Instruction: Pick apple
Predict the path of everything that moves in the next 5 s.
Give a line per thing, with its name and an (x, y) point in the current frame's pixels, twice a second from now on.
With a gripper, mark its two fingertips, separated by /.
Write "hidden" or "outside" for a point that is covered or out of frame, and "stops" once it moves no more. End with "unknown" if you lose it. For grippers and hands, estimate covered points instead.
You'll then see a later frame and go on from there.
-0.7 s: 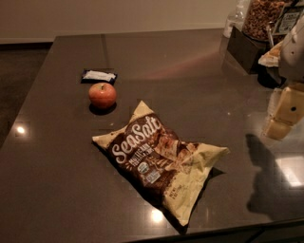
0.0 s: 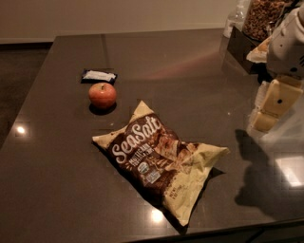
robot gripper: (256, 134)/(248, 57) (215, 120)/(213, 49) (178, 112)/(180, 46) (148, 109)/(153, 47) (125, 111)/(134, 51) (115, 114)/(124, 56) (105, 116)/(114, 61) (98, 118)/(107, 65) (99, 118)/(106, 69) (100, 113)/(106, 79) (100, 106)/(104, 82)

